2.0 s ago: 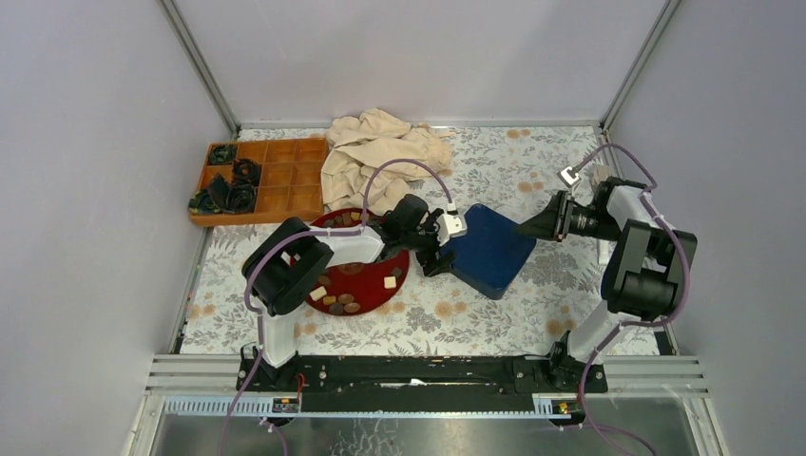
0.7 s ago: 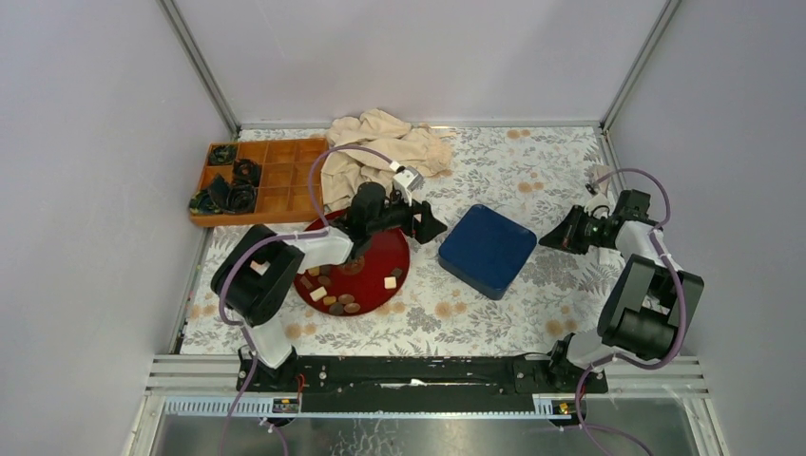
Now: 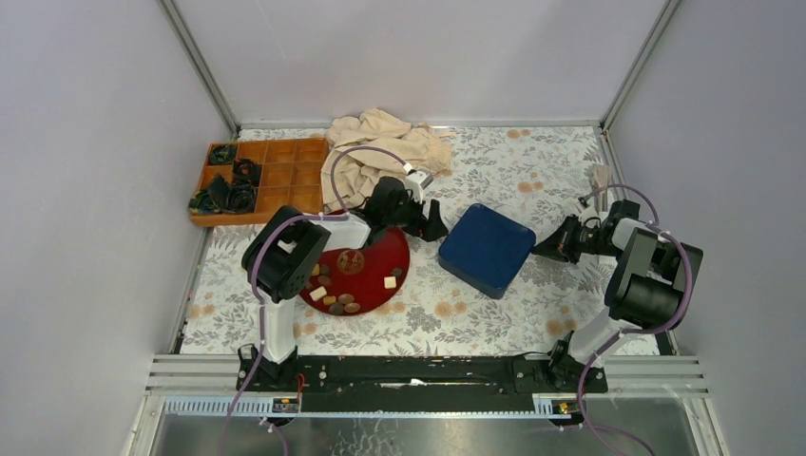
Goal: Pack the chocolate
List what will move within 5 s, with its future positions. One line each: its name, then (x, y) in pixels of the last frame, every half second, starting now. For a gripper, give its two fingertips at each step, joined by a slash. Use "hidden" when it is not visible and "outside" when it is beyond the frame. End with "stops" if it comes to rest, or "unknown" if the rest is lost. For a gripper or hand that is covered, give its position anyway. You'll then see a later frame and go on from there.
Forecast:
robot's left gripper: (428, 220)/(447, 230) (430, 223)/(449, 233) (432, 221)/(451, 231) (435, 218)/(454, 228) (437, 217)/(455, 227) (437, 216)/(455, 227) (437, 216)/(455, 227) (441, 219)/(459, 231) stops

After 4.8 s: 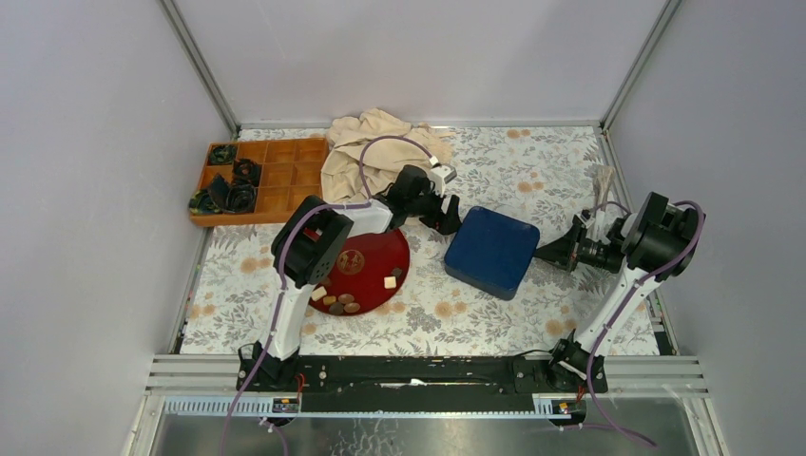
robot's left gripper: (444, 216)/(462, 228) (444, 215)/(462, 226) (443, 216)/(461, 227) (441, 217)/(459, 228) (432, 218)/(452, 227) (418, 208)/(439, 217) (427, 285)/(435, 290) (434, 256)/(446, 260) (424, 235)/(439, 239) (389, 236)/(407, 246) (429, 266)/(442, 301)
robot's right gripper: (534, 250)/(533, 252) (533, 249)/(532, 254) (532, 250)/(532, 254) (532, 242)/(537, 251) (528, 244)/(540, 252) (535, 241)/(540, 244) (526, 228)/(527, 228) (520, 249)/(521, 250) (530, 234)/(542, 229) (533, 306)/(530, 284) (528, 320)/(523, 302)

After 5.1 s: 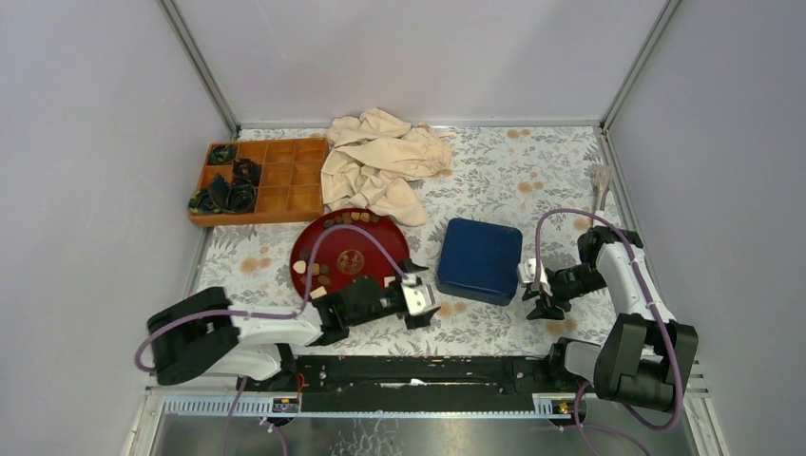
robot's left gripper: (430, 271)/(441, 306) (459, 266)/(464, 296) (471, 272)/(474, 294) (476, 279)/(477, 288) (477, 281)/(478, 286) (479, 282)/(479, 286) (479, 280)/(480, 285) (479, 280)/(480, 284) stops
robot's right gripper: (527, 319)/(522, 301) (521, 315)/(516, 293) (518, 313)/(513, 292) (516, 314)/(510, 293) (518, 312)/(511, 292) (519, 320)/(511, 293) (519, 317)/(511, 292) (520, 313)/(513, 289) (522, 322)/(514, 298) (522, 311)/(513, 285) (520, 309)/(512, 283)

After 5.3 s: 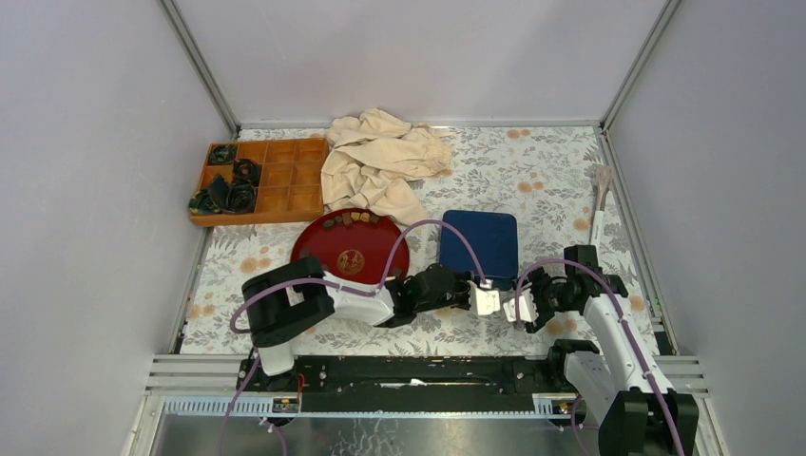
robot's left gripper: (483, 279)/(484, 282) (480, 266)/(481, 282) (467, 258)/(468, 290) (425, 229)/(437, 237) (436, 260)/(443, 262) (426, 256)/(441, 264) (466, 240)/(481, 273) (492, 245)/(499, 265) (493, 247)/(497, 260) stops
robot's right gripper: (520, 307)/(512, 282) (520, 289)/(522, 260) (525, 242)/(545, 238) (533, 245)/(537, 247) (507, 217)/(509, 217) (529, 186)/(541, 189) (531, 224)/(539, 234) (531, 229)/(539, 241) stops

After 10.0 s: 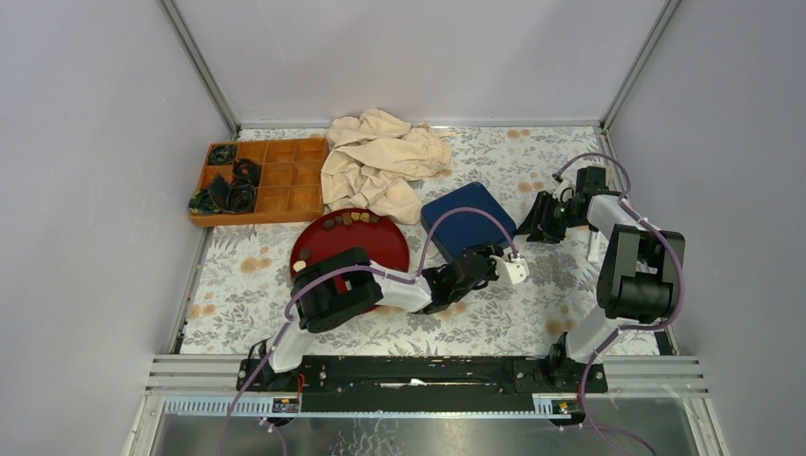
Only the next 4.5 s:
robot's left gripper: (488, 242)/(489, 246) (488, 242)/(490, 246) (486, 238)/(488, 242) (482, 213)/(484, 215) (479, 222)/(480, 223) (424, 182)/(447, 193) (429, 196)/(448, 199) (434, 211)/(450, 214) (438, 218)/(452, 216) (444, 222)/(460, 220)
robot's right gripper: (516, 233)/(527, 238) (518, 231)/(527, 237) (517, 230)/(528, 236) (516, 216)/(530, 215) (511, 213)/(518, 215) (501, 232)/(507, 243) (490, 229)/(492, 242) (496, 223)/(497, 235) (505, 215)/(506, 226) (508, 207)/(507, 217)

